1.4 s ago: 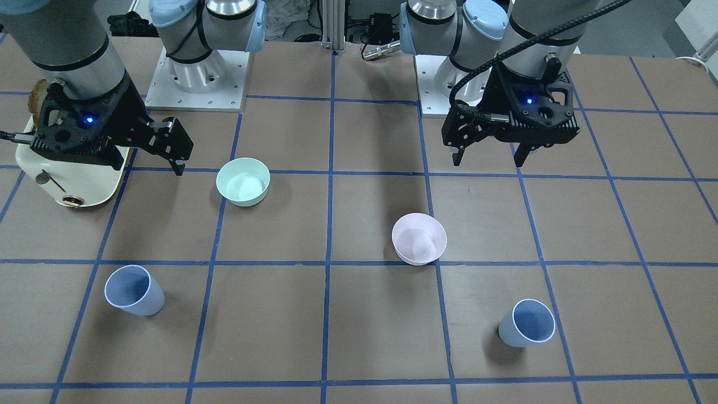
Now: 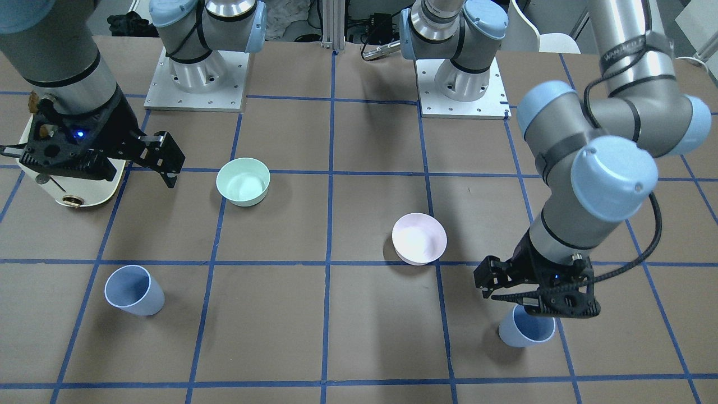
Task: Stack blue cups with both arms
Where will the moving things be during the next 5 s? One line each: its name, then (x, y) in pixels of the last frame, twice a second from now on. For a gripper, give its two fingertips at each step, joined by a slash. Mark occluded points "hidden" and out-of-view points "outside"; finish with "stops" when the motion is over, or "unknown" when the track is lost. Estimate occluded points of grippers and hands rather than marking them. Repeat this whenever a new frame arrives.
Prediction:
blue cup: (526, 323) (526, 323) (519, 323) (470, 309) (374, 277) (336, 223) (327, 200) stops
blue cup: (135, 291) (135, 291) (135, 291) (135, 291) (135, 291) (135, 291) (132, 290) (130, 285) (141, 265) (190, 235) (248, 202)
robot's left gripper: (535, 291)/(485, 289) (528, 313)/(485, 310) (510, 320)/(496, 320) (469, 330)/(467, 330) (348, 288)/(346, 288) (314, 209)/(312, 210) (318, 198)/(309, 200) (346, 197)/(304, 205) (435, 177)/(380, 180) (475, 162)/(420, 163) (492, 164)/(439, 167)
robot's right gripper: (173, 184)/(117, 178) (160, 208)/(106, 201) (118, 267)/(66, 258) (103, 301)/(50, 297) (119, 283)/(69, 283) (133, 283)/(86, 287) (131, 288)/(93, 291) (110, 292)/(108, 293) (117, 272)/(114, 272) (207, 203)/(205, 203) (285, 165)/(283, 165)

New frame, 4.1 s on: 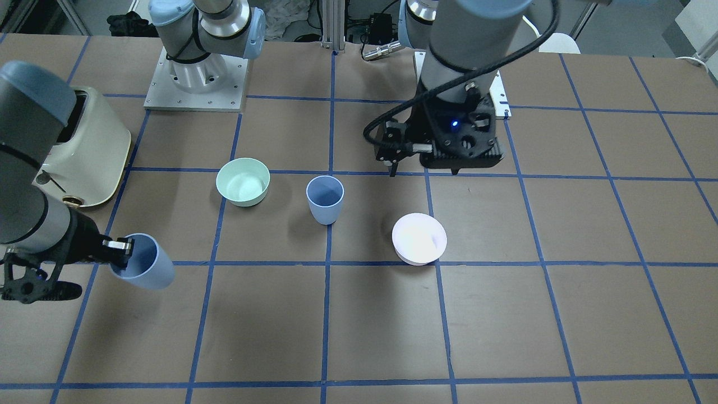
blue cup: (142, 261) (200, 229) (258, 196) (316, 164) (323, 168) (323, 177) (324, 186) stops
robot's left gripper: (449, 171)/(393, 172) (479, 164)/(424, 166) (493, 163)/(440, 166) stops
robot's right gripper: (128, 261)/(126, 261) (227, 193)/(224, 193) (291, 162)/(289, 162) (301, 158)/(299, 158) (305, 167)/(303, 167) (307, 169)/(305, 169) (306, 173)/(303, 173) (321, 179)/(282, 178) (277, 186)/(224, 181) (216, 173)/(158, 169) (179, 153)/(121, 147)

